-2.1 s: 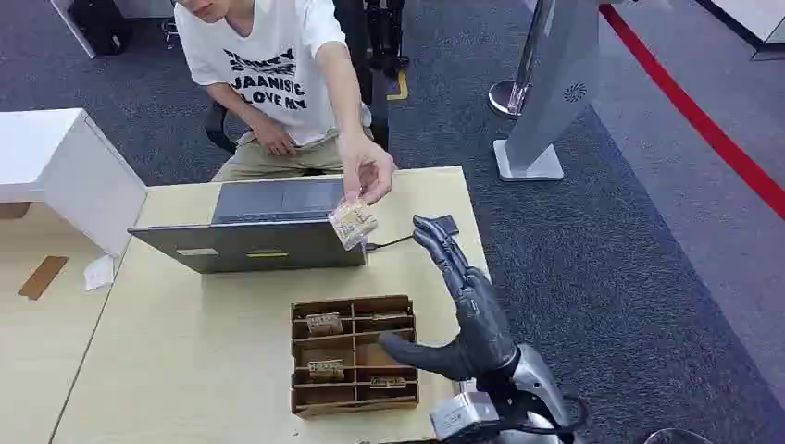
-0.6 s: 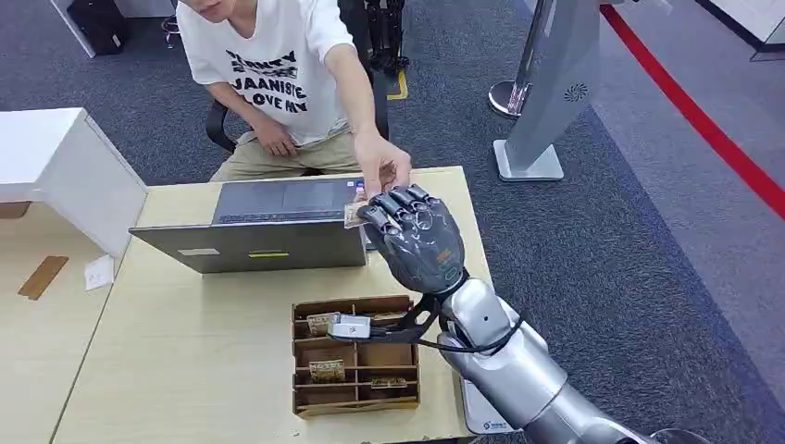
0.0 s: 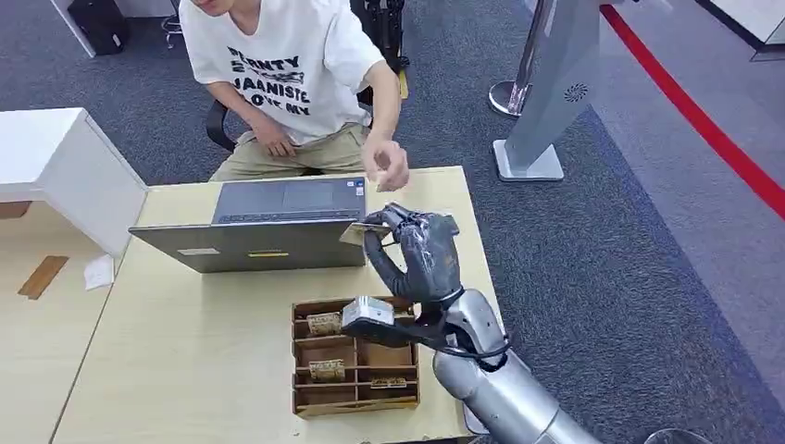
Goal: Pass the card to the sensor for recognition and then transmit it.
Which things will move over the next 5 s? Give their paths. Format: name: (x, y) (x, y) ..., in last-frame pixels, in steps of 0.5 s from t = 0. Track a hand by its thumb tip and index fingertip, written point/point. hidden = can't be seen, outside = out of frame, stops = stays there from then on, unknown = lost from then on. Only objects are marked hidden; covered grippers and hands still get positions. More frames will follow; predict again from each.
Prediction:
printed identity card: (364, 233) (352, 259) (398, 261) (465, 291) (482, 319) (493, 333) (500, 346) (497, 360) (494, 370) stops
robot hand: (369, 235)/(367, 220) (370, 254)/(368, 238) (418, 259)/(420, 242) (482, 288)/(485, 273) (494, 317)/(495, 300) (503, 331)/(500, 312) (512, 344)/(506, 322) (509, 356)/(499, 336) (503, 364)/(492, 345) stops
human hand on the left: (292, 144)/(293, 155) (303, 134)/(303, 146) (308, 127)/(307, 139) (309, 134)/(305, 144) stops
human hand on the right: (373, 178)/(383, 185) (304, 128)/(305, 139) (313, 125)/(316, 136) (317, 136)/(322, 144) stops

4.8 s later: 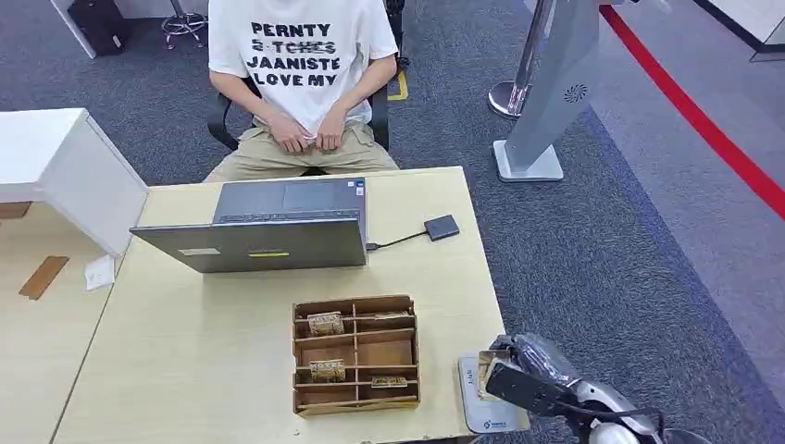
robot hand: (502, 366)/(493, 347) (495, 370)/(485, 350) (490, 373)/(479, 352) stops

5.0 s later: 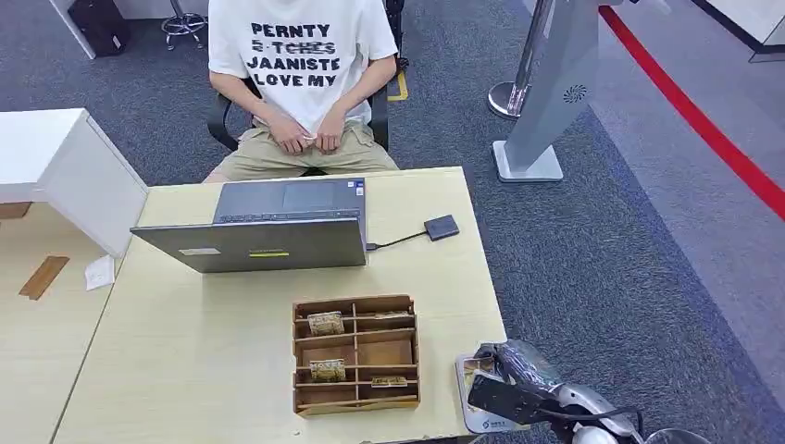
printed identity card: (485, 380) (485, 380) (485, 380) (485, 381) (474, 366) (471, 334) (476, 304) (454, 245) (412, 177) (370, 158) (324, 202)
robot hand: (487, 375)/(477, 354) (487, 375)/(477, 354) (487, 375)/(477, 355) (487, 376)/(477, 356) (480, 360)/(473, 342) (483, 330)/(481, 314) (495, 301)/(494, 285) (474, 241)/(474, 223) (425, 173)/(426, 153) (375, 155)/(372, 128) (338, 197)/(329, 147)
human hand on the left: (312, 137)/(308, 147) (312, 137)/(308, 147) (312, 137)/(308, 147) (312, 137)/(308, 147) (312, 137)/(308, 147) (312, 137)/(308, 147) (292, 76)/(295, 83) (254, 19)/(256, 17) (230, 12)/(223, 4) (218, 19)/(206, 13) (218, 28)/(207, 21)
human hand on the right: (315, 139)/(320, 148) (315, 139)/(320, 148) (315, 139)/(320, 148) (315, 139)/(320, 148) (315, 139)/(320, 148) (315, 139)/(320, 148) (315, 139)/(321, 148) (324, 145)/(332, 152) (340, 140)/(368, 144) (343, 149)/(377, 154) (320, 177)/(342, 186)

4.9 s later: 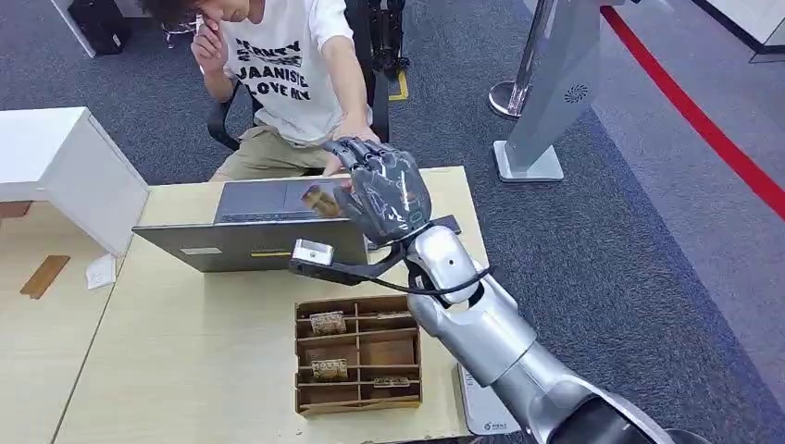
printed identity card: (324, 202) hidden hidden hidden (312, 125) (312, 123) (309, 132) hidden hidden hidden hidden
robot hand: (339, 191)/(325, 146) (337, 219)/(344, 153) (335, 246)/(364, 160) (351, 269)/(378, 197) (395, 287)/(386, 277) (364, 332)/(362, 317) (356, 345)/(352, 321) (361, 339)/(356, 308) (369, 334)/(365, 303) (377, 332)/(372, 301) (384, 329)/(380, 298)
human hand on the left: (217, 27)/(205, 20) (224, 33)/(214, 26) (230, 39)/(224, 33) (234, 32)/(228, 27) (233, 4)/(226, 1) (242, 3)/(244, 1) (297, 56)/(302, 62) (327, 98)/(331, 108) (324, 102)/(327, 112) stops
human hand on the right: (326, 173)/(350, 183) (295, 191)/(313, 199) (264, 209)/(277, 216) (261, 192)/(269, 199) (299, 123)/(304, 132) (304, 118)/(302, 130) (302, 129)/(300, 140) (293, 137)/(295, 148) stops

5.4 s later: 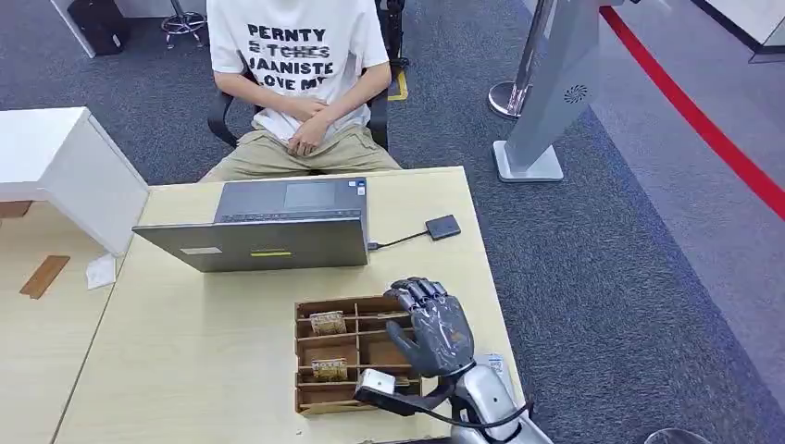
printed identity card: hidden hidden hidden hidden hidden (350, 162) (370, 166) (404, 173) (406, 178) (406, 178) hidden
tan hotel key card: (390, 318) (390, 318) (393, 317) (395, 316) (395, 311) (396, 303) (406, 287) (423, 266) (407, 219) (386, 177) (373, 157)
robot hand: (390, 325)/(385, 294) (402, 323)/(399, 296) (406, 323)/(402, 304) (408, 323)/(404, 310) (410, 318)/(405, 306) (413, 311)/(408, 299) (427, 298)/(422, 285) (448, 281)/(443, 269) (430, 233)/(425, 219) (410, 185)/(405, 172) (399, 163)/(393, 150)
human hand on the left: (323, 103)/(326, 113) (323, 103)/(326, 113) (323, 103)/(326, 113) (323, 102)/(326, 111) (324, 103)/(328, 112) (326, 105)/(330, 114) (326, 106)/(331, 116) (326, 107)/(331, 117) (323, 111)/(328, 121) (315, 121)/(318, 131) (309, 127)/(311, 138)
human hand on the right: (291, 144)/(294, 155) (291, 144)/(294, 155) (291, 144)/(294, 155) (289, 141)/(294, 152) (307, 143)/(313, 152) (338, 151)/(345, 157) (368, 158)/(377, 161) (397, 164)/(410, 167) (380, 153)/(399, 161) (367, 144)/(382, 161) (363, 145)/(364, 164)

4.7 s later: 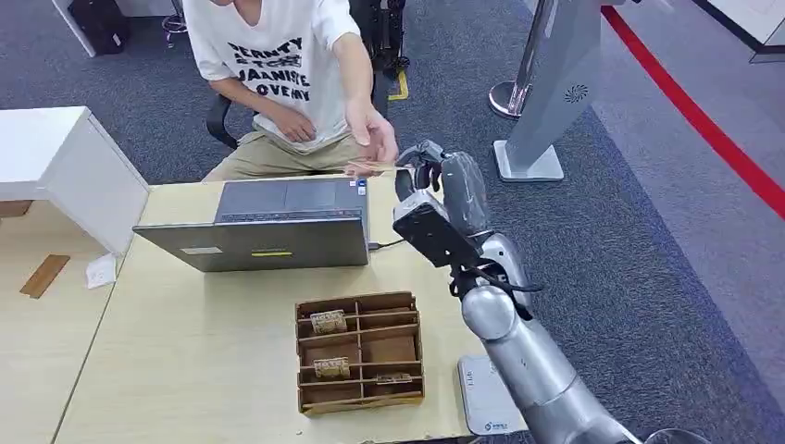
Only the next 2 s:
tan hotel key card: (378, 167) (370, 150) (345, 137) (306, 133) (302, 139)
robot hand: (404, 173)/(399, 161) (396, 156)/(390, 142) (368, 185)/(375, 147) (356, 234)/(386, 154) (358, 276)/(399, 193)
human hand on the left: (310, 125)/(313, 136) (308, 129)/(310, 140) (306, 138)/(309, 149) (286, 139)/(287, 151) (302, 163)/(299, 178)
human hand on the right: (364, 144)/(375, 164) (362, 146)/(357, 164) (354, 123)/(359, 134) (312, 131)/(316, 141) (297, 138)/(300, 151)

